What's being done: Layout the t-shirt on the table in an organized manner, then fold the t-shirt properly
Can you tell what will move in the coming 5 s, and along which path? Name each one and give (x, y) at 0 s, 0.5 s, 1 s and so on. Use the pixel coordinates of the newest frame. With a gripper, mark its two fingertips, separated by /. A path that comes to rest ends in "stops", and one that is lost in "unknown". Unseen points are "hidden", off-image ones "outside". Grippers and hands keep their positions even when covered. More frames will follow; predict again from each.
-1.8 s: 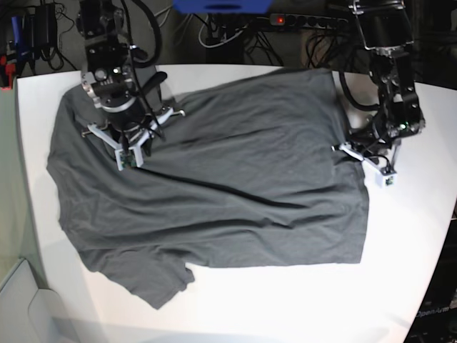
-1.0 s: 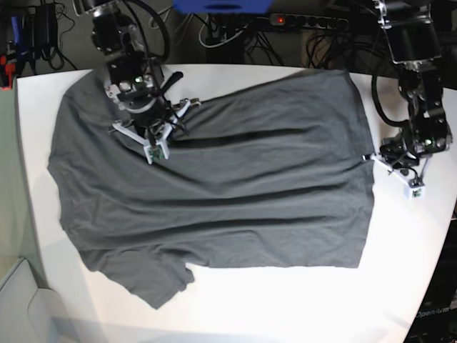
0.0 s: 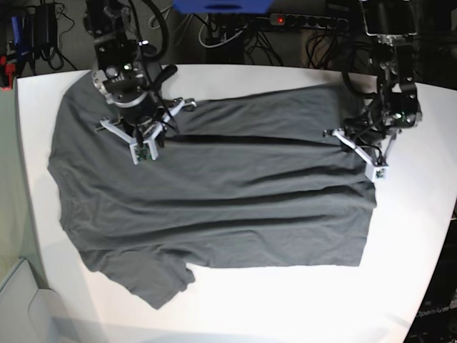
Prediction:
grey t-shirt: (207, 182) (230, 179) (243, 175) (244, 174) (225, 171) (225, 171) (225, 171) (226, 171) stops
robot's left gripper: (347, 142)/(347, 142) (381, 141)/(381, 141) (397, 137)/(397, 137) (395, 156)/(395, 156) (398, 190)/(398, 190) (372, 220)/(372, 220) (361, 231)/(361, 231) (372, 224)/(371, 224) (384, 249)/(384, 249) (369, 181)/(368, 181) (370, 192)/(370, 192)
robot's right gripper: (163, 145)/(162, 145) (155, 146)/(154, 146) (150, 140)/(148, 140) (143, 149)/(142, 149) (112, 158)/(111, 158) (118, 170)/(117, 170) (117, 162)/(115, 162) (113, 162)/(112, 162) (114, 151)/(113, 151) (116, 149)/(115, 149) (118, 145)/(116, 145)

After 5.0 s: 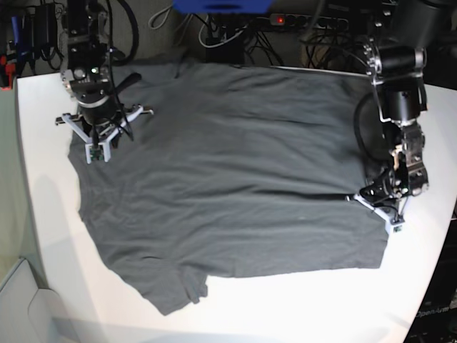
grey t-shirt: (226, 174) (228, 177) (228, 177) (227, 177) (227, 180) (229, 182) (232, 182) (234, 182) stops
robot's left gripper: (370, 192)/(370, 192) (369, 214)/(369, 214) (371, 202)/(371, 202) (375, 192)/(375, 192) (375, 199)/(375, 199) (377, 212)/(377, 213) (382, 218)/(382, 218) (398, 161)/(383, 160) (440, 120)/(411, 117) (429, 103)/(391, 99) (423, 108)/(386, 106)
robot's right gripper: (118, 145)/(116, 145) (117, 153)/(116, 153) (118, 152)/(117, 152) (112, 173)/(111, 173) (111, 174)/(110, 174) (110, 170)/(109, 170) (110, 170)/(109, 170) (130, 142)/(110, 146) (139, 119)/(110, 127) (114, 119)/(86, 126) (110, 115)/(82, 122)

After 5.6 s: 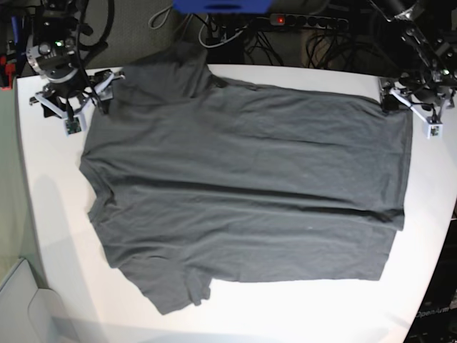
robot's left gripper: (421, 108)/(384, 108) (413, 113)/(384, 114) (401, 120)/(395, 121) (401, 119)/(396, 120) (401, 119)/(396, 119) (401, 119)/(395, 119) (411, 117)/(405, 117) (423, 108)/(417, 107) (420, 105)/(414, 104) (427, 96)/(390, 94) (404, 92)/(386, 92)
robot's right gripper: (107, 111)/(80, 118) (108, 111)/(80, 117) (108, 109)/(81, 116) (122, 90)/(93, 100) (127, 87)/(99, 96) (122, 99)/(116, 100) (107, 109)/(105, 110) (102, 99)/(100, 100) (96, 100)/(93, 101) stops

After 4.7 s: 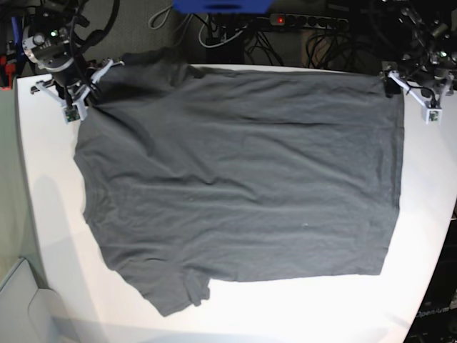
grey t-shirt: (233, 176) (233, 175) (236, 176) (239, 176) (238, 176) (236, 188) (236, 202) (234, 208) (233, 212) stops
robot's left gripper: (420, 94)/(388, 93) (397, 95)/(394, 95) (413, 108)/(411, 108) (422, 106)/(420, 106) (420, 108)/(418, 107) (407, 135)/(406, 135) (414, 168)/(413, 168) (407, 187)/(405, 187) (400, 194)/(399, 194) (399, 199)/(398, 199) (419, 188)/(390, 190)
robot's right gripper: (97, 101)/(94, 101) (97, 100)/(94, 101) (97, 101)/(94, 101) (96, 98)/(94, 99) (101, 96)/(99, 97) (99, 137)/(97, 138) (96, 162)/(93, 163) (93, 186)/(91, 187) (100, 198)/(97, 199) (112, 205)/(106, 206) (115, 199)/(89, 207)

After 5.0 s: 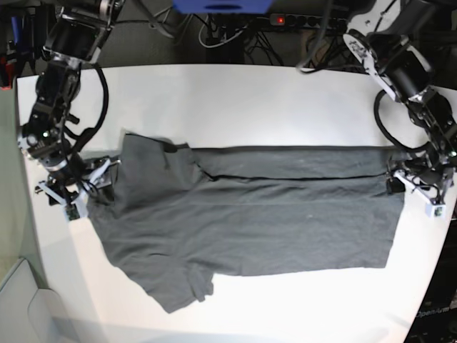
grey t-shirt: (233, 212) (233, 212) (232, 212) (232, 212) (233, 202) (237, 180) (239, 158) stops
robot's left gripper: (419, 188)/(390, 190) (408, 164)/(381, 168) (395, 165)/(393, 165) (397, 163)/(396, 164) (402, 156)/(401, 157) (415, 126)/(413, 126) (415, 115)/(413, 115) (422, 110)/(409, 111) (426, 107)/(407, 108) stops
robot's right gripper: (115, 199)/(89, 207) (117, 167)/(92, 176) (101, 167)/(76, 173) (98, 170)/(75, 174) (91, 155)/(89, 156) (92, 108)/(89, 109) (93, 95)/(90, 95) (77, 90)/(55, 94) (132, 75)/(103, 84) (147, 71)/(118, 81) (159, 63)/(131, 72)

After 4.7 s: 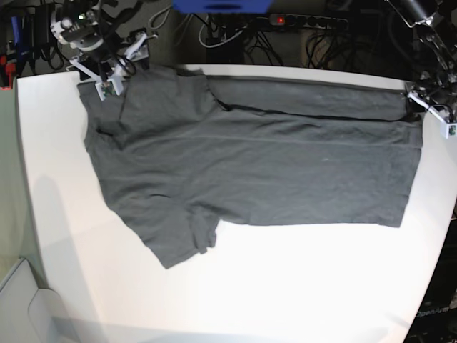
robot's left gripper: (425, 107)/(405, 108) (425, 107)/(405, 108) (425, 107)/(405, 107) (425, 107)/(405, 108) (422, 107)/(402, 108) (421, 107)/(402, 108) (430, 100)/(408, 101) (446, 106)/(410, 108) outside/(422, 159) (444, 178)/(409, 184) (420, 187)/(388, 194)
robot's right gripper: (147, 67)/(119, 76) (162, 64)/(140, 72) (150, 88)/(149, 88) (141, 154)/(140, 155) (143, 185)/(141, 186) (149, 183)/(123, 193) (146, 177)/(120, 187) (146, 178)/(120, 188) (130, 217)/(108, 225) (140, 206)/(120, 211) (138, 205)/(118, 210)

